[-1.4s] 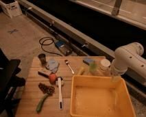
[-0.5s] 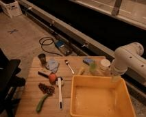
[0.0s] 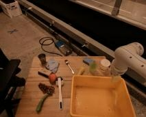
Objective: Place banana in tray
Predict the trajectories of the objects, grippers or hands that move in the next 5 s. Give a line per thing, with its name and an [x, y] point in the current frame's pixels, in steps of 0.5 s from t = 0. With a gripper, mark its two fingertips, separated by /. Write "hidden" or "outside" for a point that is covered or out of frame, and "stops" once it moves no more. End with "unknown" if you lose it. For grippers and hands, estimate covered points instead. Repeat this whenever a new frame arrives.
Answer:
robot's right gripper: [113, 83]/[109, 70] [113, 83]/[109, 70] [112, 81]/[107, 68] [106, 76]/[97, 64] [94, 73]/[84, 63] [93, 73]/[82, 64] [95, 70]/[83, 61] [91, 69]/[80, 61] [87, 71]/[77, 64] [85, 74]/[75, 67] [84, 74]/[74, 68]

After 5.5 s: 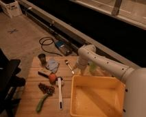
yellow banana: [81, 72] [81, 72] [80, 72] [80, 70] [80, 68] [84, 69] [89, 73] [94, 86] [94, 91] stops
robot's right gripper: [82, 76]/[72, 71] [83, 77]/[73, 72] [80, 75]/[77, 73] [79, 73]/[78, 73] [79, 69]/[79, 68] [83, 67]/[82, 66] [90, 74]/[89, 73] [96, 87]/[95, 86] [96, 94]/[92, 88] stops

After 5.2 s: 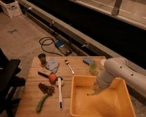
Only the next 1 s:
robot's right gripper: [96, 93]/[93, 89] [96, 93]/[92, 88] [100, 98]/[89, 84]

